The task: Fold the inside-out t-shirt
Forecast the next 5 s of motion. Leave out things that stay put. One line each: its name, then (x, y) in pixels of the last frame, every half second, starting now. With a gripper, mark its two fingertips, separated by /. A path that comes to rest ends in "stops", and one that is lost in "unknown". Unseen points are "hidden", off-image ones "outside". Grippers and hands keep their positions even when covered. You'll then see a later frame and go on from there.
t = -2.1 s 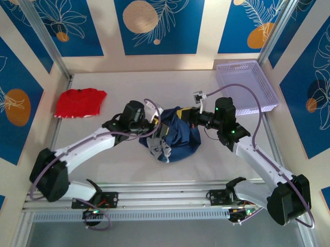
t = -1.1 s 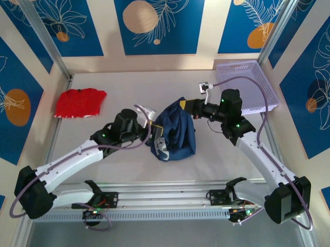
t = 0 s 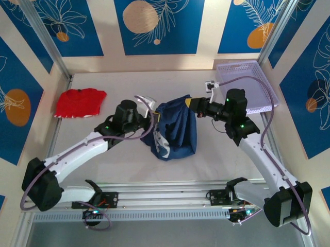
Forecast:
navy blue t-shirt: (172, 130) (172, 131) (171, 131) (170, 130) (170, 129) (168, 130) (165, 132) (163, 133) stops
robot's left gripper: (158, 114)/(158, 114) (155, 108)/(155, 108) (154, 107)/(154, 107) (154, 107)/(154, 107) (145, 103)/(145, 103) (142, 102)/(142, 102) (134, 87)/(134, 87) (127, 112)/(130, 112) (137, 121)/(146, 125) (156, 121)/(159, 123) (149, 118)/(149, 118)
robot's right gripper: (187, 100)/(187, 100) (194, 94)/(194, 94) (179, 113)/(187, 109) (166, 127)/(171, 125) (176, 116)/(176, 116) (182, 100)/(183, 100) (190, 81)/(190, 81) (163, 105)/(163, 105) (156, 110)/(156, 110) (156, 110)/(156, 110) (162, 117)/(168, 115)

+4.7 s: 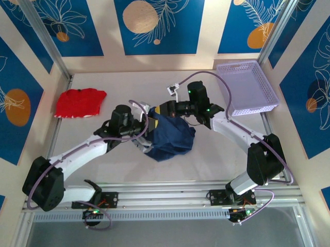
navy blue t-shirt: (164, 134) (163, 135) (162, 135) (162, 135) (165, 135) (170, 131) (174, 131) (174, 133) (174, 133) (173, 134) (174, 137)
robot's left gripper: (157, 121)/(157, 121) (147, 118)/(147, 118) (146, 120)/(146, 120) (147, 123)/(147, 123) (147, 121)/(147, 121) (147, 109)/(147, 109) (152, 108)/(152, 108) (152, 109)/(152, 109) (152, 109)/(152, 109) (145, 114)/(145, 114) (133, 125)/(142, 127)
robot's right gripper: (156, 110)/(156, 110) (165, 136)/(174, 132) (176, 133)/(176, 133) (180, 125)/(180, 124) (191, 122)/(191, 122) (198, 114)/(198, 114) (201, 110)/(206, 109) (180, 129)/(183, 127) (174, 127)/(180, 124) (177, 116)/(177, 115) (169, 119)/(170, 118)

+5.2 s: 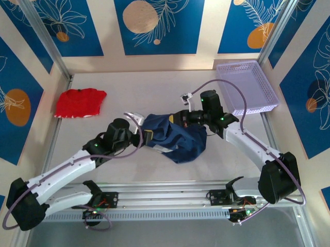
robot's left gripper: (141, 127)/(150, 132) (167, 126)/(171, 128) (168, 119)/(168, 119) (163, 121)/(163, 121) (162, 122)/(162, 122) (162, 122)/(162, 122) (153, 114)/(154, 114) (148, 121)/(155, 125) (158, 122)/(164, 125) (164, 117)/(164, 117) (159, 118)/(159, 118)
robot's right gripper: (170, 118)/(170, 118) (172, 116)/(172, 116) (177, 116)/(188, 112) (172, 131)/(187, 123) (169, 138)/(179, 131) (171, 127)/(172, 126) (172, 122)/(172, 122) (172, 120)/(172, 120) (171, 120)/(171, 120) (176, 118)/(176, 118) (182, 111)/(183, 111)

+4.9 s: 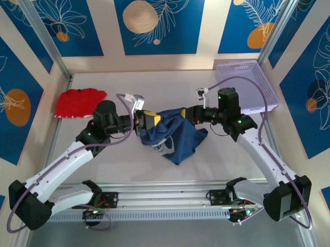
robot's left gripper: (159, 117)/(159, 117) (159, 117)/(159, 117) (159, 117)/(159, 117) (151, 113)/(151, 113) (146, 113)/(147, 113) (150, 119)/(156, 124) (166, 118)/(167, 119) (170, 114)/(170, 114) (170, 116)/(170, 116) (156, 115)/(162, 121) (162, 117)/(168, 122)
robot's right gripper: (182, 112)/(182, 112) (183, 117)/(190, 115) (165, 130)/(170, 125) (175, 124)/(175, 124) (177, 119)/(177, 119) (175, 117)/(175, 117) (175, 119)/(175, 118) (175, 123)/(180, 120) (167, 126)/(172, 119) (177, 122)/(177, 122) (178, 124)/(178, 123)

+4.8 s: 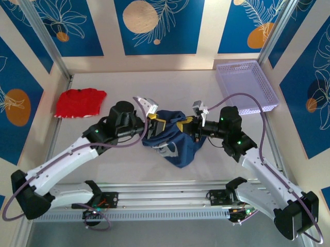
robot's left gripper: (158, 117)/(164, 122) (167, 115)/(171, 119) (168, 112)/(168, 112) (158, 111)/(158, 111) (158, 110)/(158, 110) (158, 110)/(158, 110) (158, 110)/(158, 110) (153, 110)/(153, 110) (153, 118)/(157, 120) (158, 119)/(164, 122) (159, 115)/(165, 116)
robot's right gripper: (178, 123)/(178, 122) (177, 124)/(178, 124) (180, 122)/(180, 122) (181, 113)/(184, 111) (183, 121)/(188, 117) (178, 118)/(183, 113) (177, 114)/(177, 114) (181, 110)/(181, 110) stops

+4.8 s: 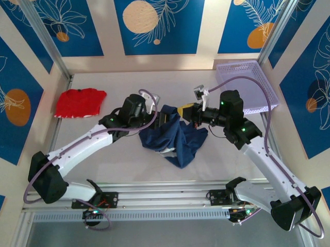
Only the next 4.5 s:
robot's left gripper: (160, 115)/(164, 116) (166, 114)/(166, 114) (162, 122)/(162, 122) (148, 113)/(155, 118) (145, 113)/(158, 122) (157, 106)/(167, 115) (164, 110)/(165, 110) (155, 112)/(155, 112) (154, 123)/(156, 125) (154, 127)/(162, 135)
robot's right gripper: (179, 109)/(179, 109) (180, 108)/(180, 108) (186, 106)/(187, 106) (182, 110)/(182, 109) (175, 114)/(175, 113) (175, 115)/(175, 115) (178, 116)/(179, 115) (186, 112)/(186, 112) (184, 113)/(184, 113) (181, 111)/(181, 111)

